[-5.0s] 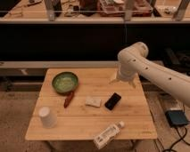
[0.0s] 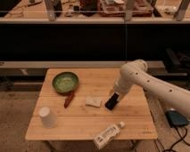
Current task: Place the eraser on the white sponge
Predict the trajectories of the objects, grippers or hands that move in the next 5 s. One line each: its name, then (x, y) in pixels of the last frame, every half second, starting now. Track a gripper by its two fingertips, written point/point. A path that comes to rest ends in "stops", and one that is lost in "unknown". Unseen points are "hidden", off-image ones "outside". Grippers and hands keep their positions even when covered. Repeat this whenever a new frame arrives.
robot's right gripper: (119, 99)/(108, 93) (122, 98)/(111, 92) (121, 99)/(111, 93) (121, 98)/(111, 92) (120, 97)/(110, 91) (120, 98)/(111, 92) (120, 99)/(111, 93) (119, 98)/(110, 92) (116, 97)/(107, 91) (116, 98)/(107, 92) (120, 99)/(105, 90)

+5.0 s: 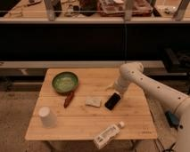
black eraser: (113, 101) (112, 101) (110, 101) (109, 101) (108, 101) (106, 101) (105, 100) (104, 100) (102, 100) (101, 100) (100, 100)
robot's right gripper: (120, 99)/(105, 90) (121, 102)/(106, 93) (118, 102)/(108, 95) (116, 101)/(108, 96) (113, 99)/(104, 94) (114, 98)/(105, 93) (111, 98)/(102, 93) (112, 98)/(103, 93) (109, 98)/(99, 94) (110, 99)/(100, 94) (107, 98)/(97, 94)

